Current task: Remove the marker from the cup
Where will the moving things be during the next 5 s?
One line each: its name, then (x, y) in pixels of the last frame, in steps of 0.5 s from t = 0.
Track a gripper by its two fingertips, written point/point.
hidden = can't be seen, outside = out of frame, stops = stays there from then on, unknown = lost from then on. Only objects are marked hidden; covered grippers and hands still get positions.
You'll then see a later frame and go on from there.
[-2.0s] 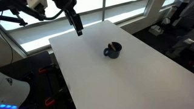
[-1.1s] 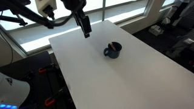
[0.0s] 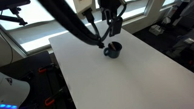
gripper: (112, 36)/(105, 21) (124, 35)/(118, 20) (127, 35)/(123, 21) (125, 39)/(122, 29) (119, 39)/(116, 28) (121, 46)/(118, 36) (121, 48)/(118, 38) (121, 50)/(118, 40) (118, 45)/(115, 37) (111, 46)/(109, 39) (110, 45)/(108, 42)

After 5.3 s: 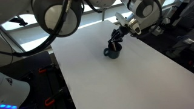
gripper: (109, 44)/(109, 43) (111, 44)/(111, 44) (115, 42)/(115, 42) (122, 40)/(119, 39) (125, 41)/(118, 40) (127, 41)/(118, 40) (126, 43)/(118, 40) (129, 41)/(121, 38) (123, 37)/(115, 35) (121, 37)/(113, 35) (120, 37)/(113, 35)

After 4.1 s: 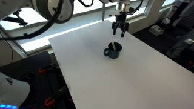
gripper: (122, 37)/(115, 35) (120, 37)/(113, 35) (120, 36)/(113, 34) (118, 29)/(111, 28) (118, 22)/(112, 22) (119, 18)/(113, 18) (118, 17)/(113, 17) (118, 24)/(114, 21) (118, 36)/(115, 32) (115, 41)/(112, 37) (110, 43)/(107, 39)

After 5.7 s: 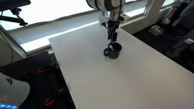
gripper: (112, 45)/(109, 39) (112, 46)/(109, 40) (117, 49)/(113, 45) (118, 48)/(114, 45) (122, 44)/(116, 41) (120, 44)/(114, 39) (116, 44)/(111, 38) (114, 45)/(109, 40) (114, 49)/(110, 44) (115, 50)/(111, 44) (115, 50)/(113, 46)

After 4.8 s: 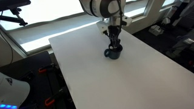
red and white marker: (114, 50) (114, 50) (114, 50) (113, 49) (112, 48) (112, 45) (115, 37) (118, 29) (116, 29) (113, 31) (112, 34)
gripper: (115, 50)/(112, 46) (115, 50)/(112, 47) (114, 50)/(113, 48) (113, 49)/(112, 48) (110, 46)/(109, 45) (110, 43)/(109, 42) (112, 34)/(111, 34) (117, 26)/(115, 27) (117, 28)/(115, 29) (113, 31)/(111, 31) (113, 32)/(111, 32)

